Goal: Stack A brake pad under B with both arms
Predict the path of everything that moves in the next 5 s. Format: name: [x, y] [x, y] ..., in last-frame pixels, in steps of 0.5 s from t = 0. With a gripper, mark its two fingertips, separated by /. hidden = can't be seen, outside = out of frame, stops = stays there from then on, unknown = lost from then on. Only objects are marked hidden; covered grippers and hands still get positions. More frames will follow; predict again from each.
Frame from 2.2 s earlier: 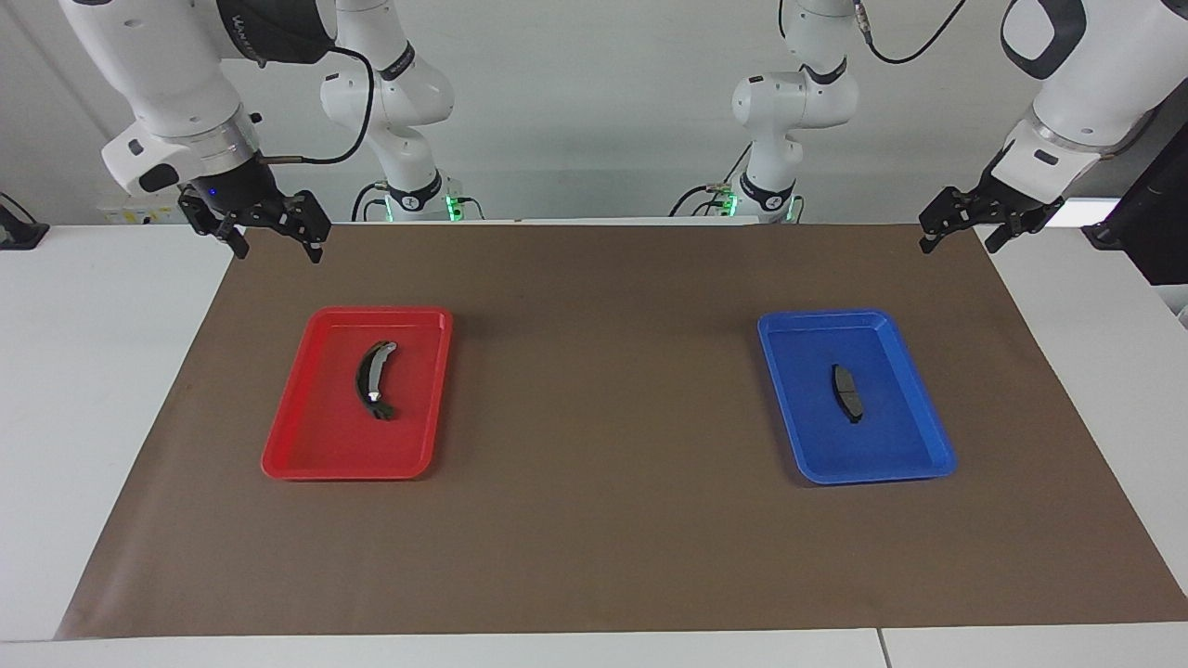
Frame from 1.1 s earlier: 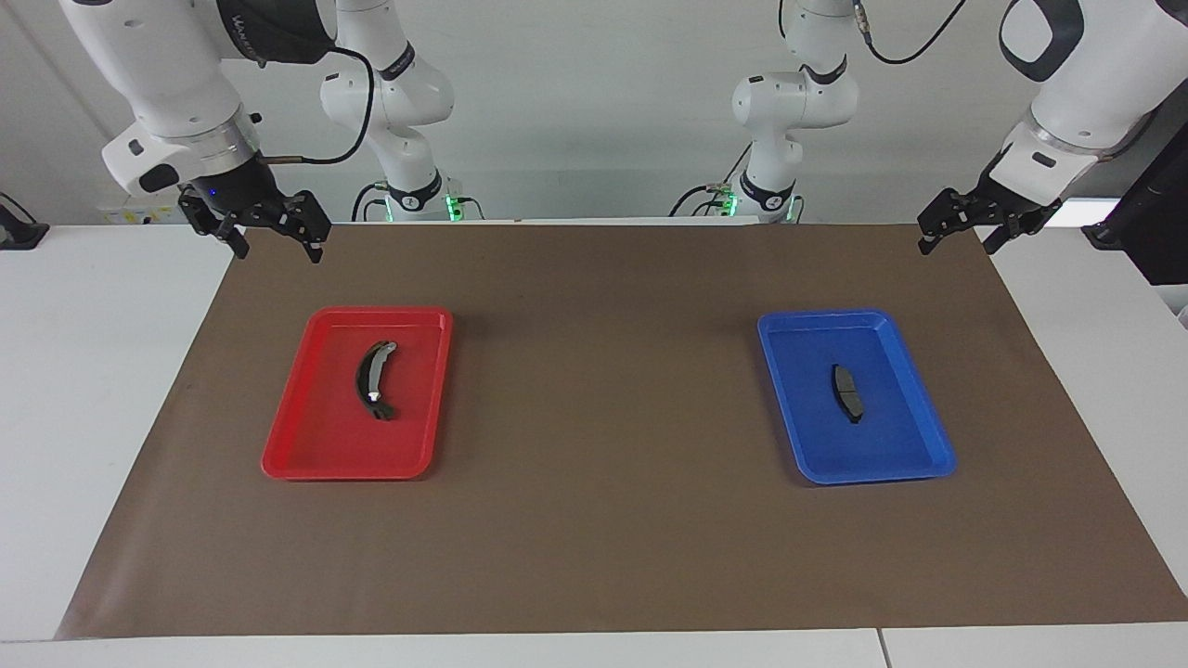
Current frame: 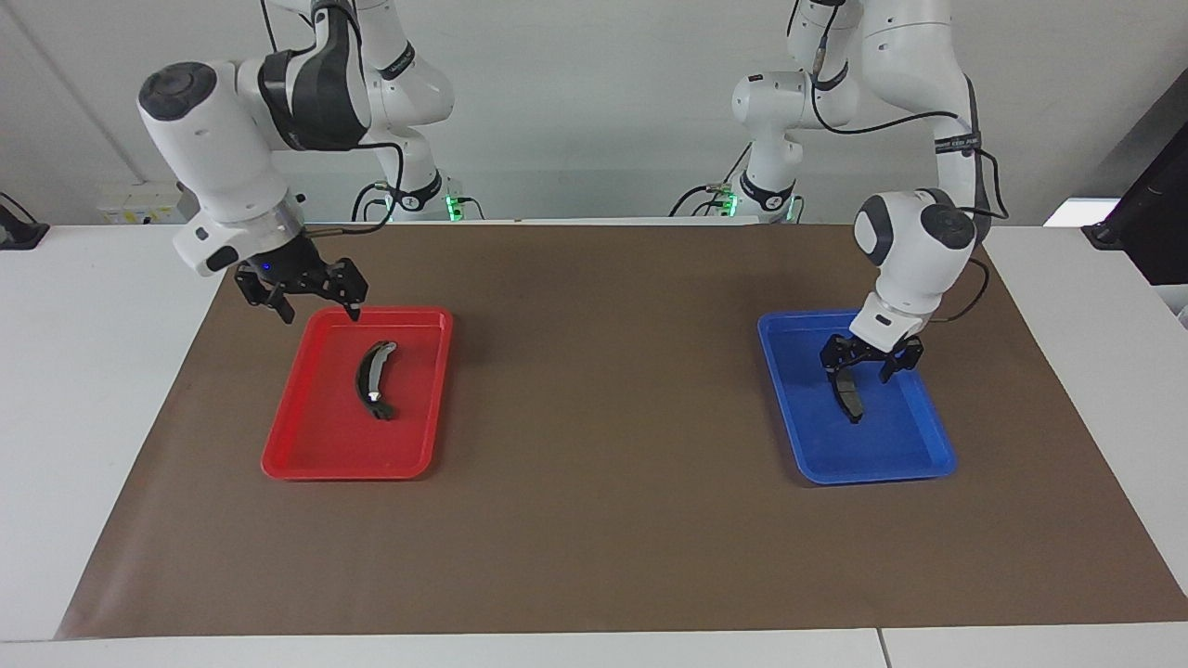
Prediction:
curved brake shoe: [375, 380] [375, 380] [375, 380] [375, 380] [375, 380] [373, 379] [387, 379] [493, 384] [583, 390] [623, 392] [628, 396]
small dark brake pad: [846, 392] [846, 392] [853, 392] [759, 399] [666, 406] [631, 403] stops
robot's left gripper: [836, 378]/[885, 378] [828, 392]/[870, 393] [848, 392]/[868, 392] [774, 389]/[796, 389] [651, 408]/[672, 407] [612, 398]/[642, 400] [645, 388]/[697, 386] [816, 368]/[872, 365] [911, 315]/[971, 314] [921, 274]/[982, 274] [944, 253]/[1005, 252]
robot's right gripper: [291, 318]/[353, 317] [335, 375]/[389, 370] [338, 388]/[390, 383] [342, 393]/[392, 388] [351, 392]/[387, 388] [355, 391]/[377, 389] [366, 390]/[390, 387] [482, 389]/[506, 387] [563, 401]/[586, 398] [593, 399]/[615, 394] [607, 406]/[628, 403]

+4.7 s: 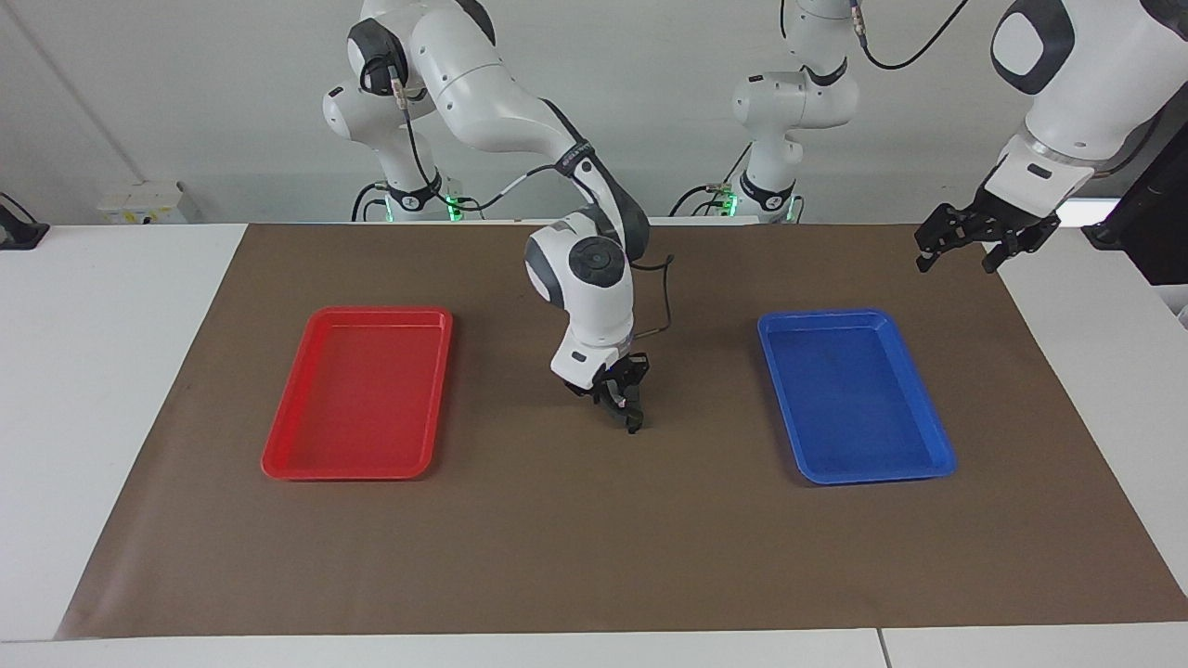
robot's right gripper: [597, 401]/[618, 396] [609, 409]/[631, 406] [611, 410]/[633, 407] [610, 410]/[632, 407] [602, 409]/[637, 405] [572, 409]/[625, 405] [425, 389]/[486, 399] [316, 334]/[377, 348] [254, 283]/[315, 293] [245, 253]/[308, 262] [244, 256]/[306, 266]

